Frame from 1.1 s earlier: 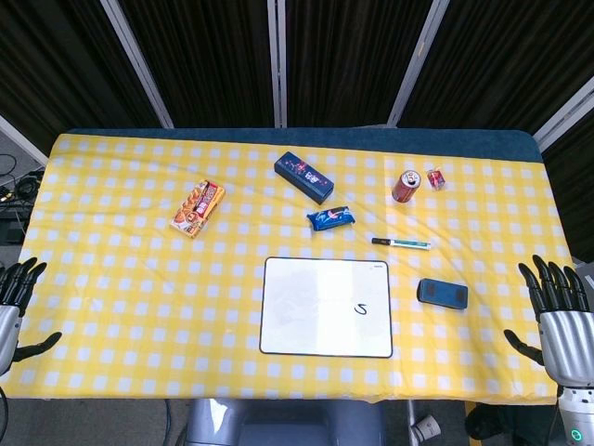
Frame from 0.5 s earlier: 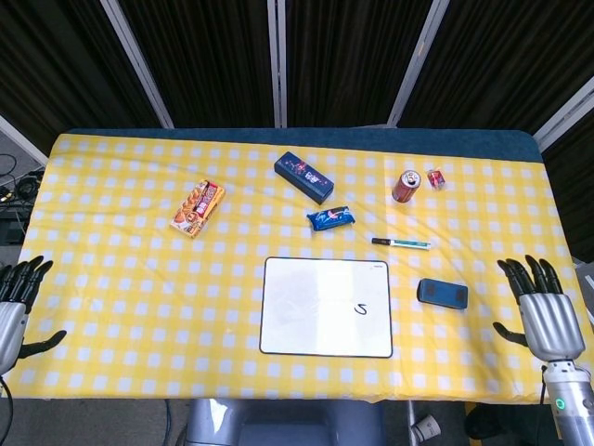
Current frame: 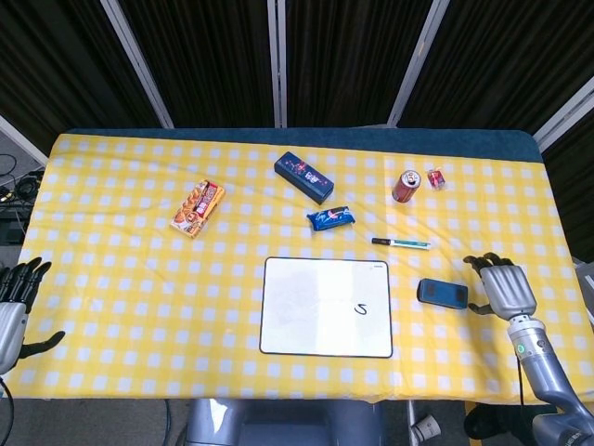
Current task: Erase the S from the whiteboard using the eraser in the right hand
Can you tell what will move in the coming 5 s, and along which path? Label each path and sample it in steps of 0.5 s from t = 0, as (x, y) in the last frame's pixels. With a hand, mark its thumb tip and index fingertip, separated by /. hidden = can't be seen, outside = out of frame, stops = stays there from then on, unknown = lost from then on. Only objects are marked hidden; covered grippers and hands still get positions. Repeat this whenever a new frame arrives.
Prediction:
dark blue whiteboard eraser: (442, 294) (442, 294) (442, 294) (422, 291) (362, 289) (363, 298) (360, 321) (359, 318) (363, 291) (361, 308) (361, 326)
right robot hand: (469, 305)/(464, 260) (455, 312)/(448, 270) (448, 309)/(442, 270) (427, 306)/(423, 275) (372, 301)/(355, 268) (373, 310)/(354, 277) (371, 332)/(349, 300) (370, 330)/(346, 298) (373, 304)/(352, 270) (372, 320)/(349, 288) (373, 337)/(348, 307)

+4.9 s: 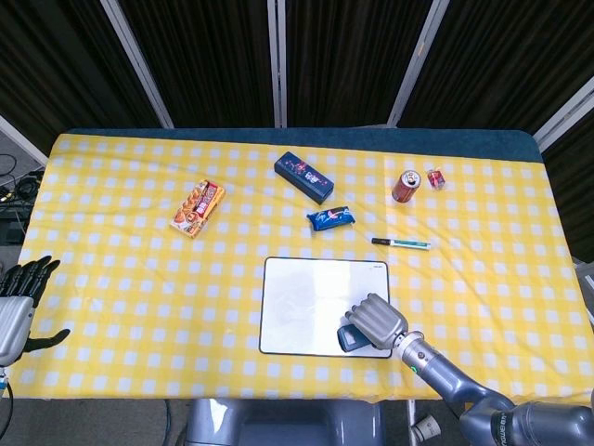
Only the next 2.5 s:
dark blue whiteboard eraser: (361, 334) (364, 302) (368, 301) (373, 313) (423, 288) (421, 285)
right robot hand: (373, 345)/(347, 315) (375, 314)/(353, 282) (378, 314)/(357, 281) (383, 325)/(363, 291) (430, 303)/(420, 269) (431, 300)/(419, 247)

